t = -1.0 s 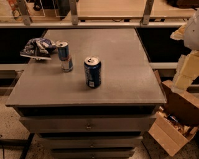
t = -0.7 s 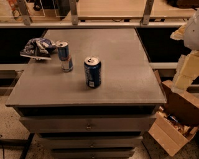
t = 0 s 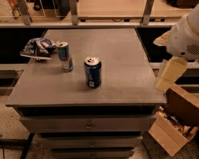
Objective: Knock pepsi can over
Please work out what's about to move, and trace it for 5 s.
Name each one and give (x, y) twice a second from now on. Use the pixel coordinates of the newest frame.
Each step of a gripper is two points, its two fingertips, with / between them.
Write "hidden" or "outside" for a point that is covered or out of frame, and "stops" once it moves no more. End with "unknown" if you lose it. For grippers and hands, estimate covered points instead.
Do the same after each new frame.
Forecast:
blue Pepsi can: (93, 72) (93, 72) (93, 72) (93, 72) (93, 72) (91, 73) (87, 75) (86, 70) (85, 59) (92, 58) (107, 70)
robot gripper with yellow fingers: (159, 91)/(154, 42) (135, 94)/(135, 50) (114, 94)/(120, 53) (102, 93)/(111, 55) (92, 92)/(102, 58) (83, 90)/(93, 61) (75, 82)/(83, 64) (75, 77)/(82, 60) (74, 67)/(80, 52) (83, 68)/(87, 52) (102, 82)/(103, 65)

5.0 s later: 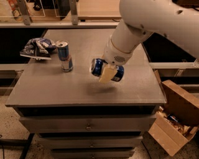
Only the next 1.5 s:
blue Pepsi can: (107, 70) (115, 67) (124, 65) (130, 63)
robot gripper with yellow fingers: (102, 82)/(103, 65) (112, 80)/(112, 63) (123, 78)/(121, 62) (130, 77)/(127, 61)

